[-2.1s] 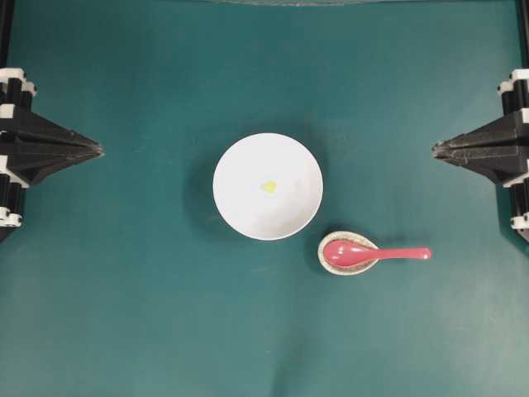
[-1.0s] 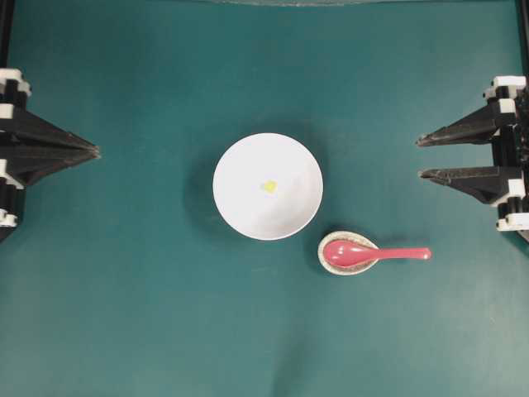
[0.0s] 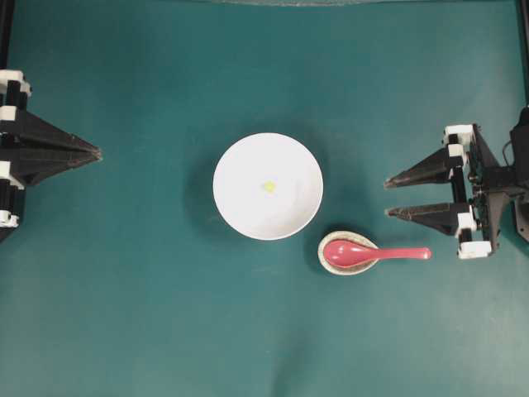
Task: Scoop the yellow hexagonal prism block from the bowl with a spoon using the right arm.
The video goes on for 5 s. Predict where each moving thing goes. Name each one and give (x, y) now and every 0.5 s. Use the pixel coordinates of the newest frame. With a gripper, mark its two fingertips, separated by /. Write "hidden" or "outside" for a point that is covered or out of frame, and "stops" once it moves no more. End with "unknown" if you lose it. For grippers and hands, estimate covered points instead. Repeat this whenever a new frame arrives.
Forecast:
robot's right gripper: (399, 224)/(393, 174) (403, 239)/(397, 192) (399, 253)/(395, 206) (396, 268)/(393, 222) (394, 269)/(395, 225) (397, 269)/(397, 226) (399, 270)/(398, 226) (400, 272)/(399, 228) (400, 270)/(399, 231) (400, 267)/(399, 234) (400, 265)/(399, 236)

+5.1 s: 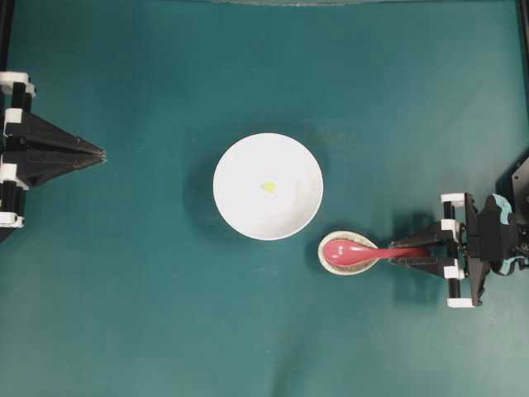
red soup spoon: (371, 253) (366, 240) (357, 223) (346, 205) (329, 191) (312, 186) (302, 186) (300, 182) (300, 188) (285, 183) (267, 178)
yellow hexagonal block: (269, 187) (269, 187) (269, 187) (269, 187) (269, 187) (269, 187) (269, 187) (269, 187) (269, 187) (254, 181) (238, 176)
robot's right gripper: (400, 265)/(399, 236) (399, 259)/(398, 229) (387, 240)/(387, 209) (377, 218)/(376, 186) (367, 199)/(366, 168) (345, 200)/(342, 170) (331, 190)/(331, 162) (327, 190)/(327, 162) (327, 195)/(328, 168) (304, 186)/(306, 159) (287, 181)/(289, 153)

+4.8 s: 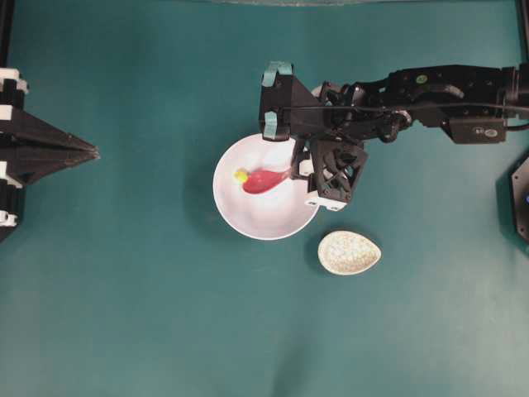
red soup spoon: (271, 178) (261, 179) (266, 179) (273, 178) (273, 177) (277, 167) (282, 160) (289, 161) (302, 178) (303, 184) (303, 167)
yellow hexagonal block: (241, 176) (233, 174) (235, 170) (241, 168) (242, 166) (247, 163) (254, 158) (258, 160) (269, 178) (269, 184) (265, 166)
robot's right gripper: (293, 183)/(295, 155) (285, 186)/(287, 158) (293, 189)/(296, 161) (298, 188)/(301, 160) (297, 187)/(300, 159) (303, 178)/(306, 151) (307, 170)/(311, 142) (316, 175)/(319, 146) (329, 192)/(330, 162) (330, 197)/(330, 166) (332, 179)/(333, 146)

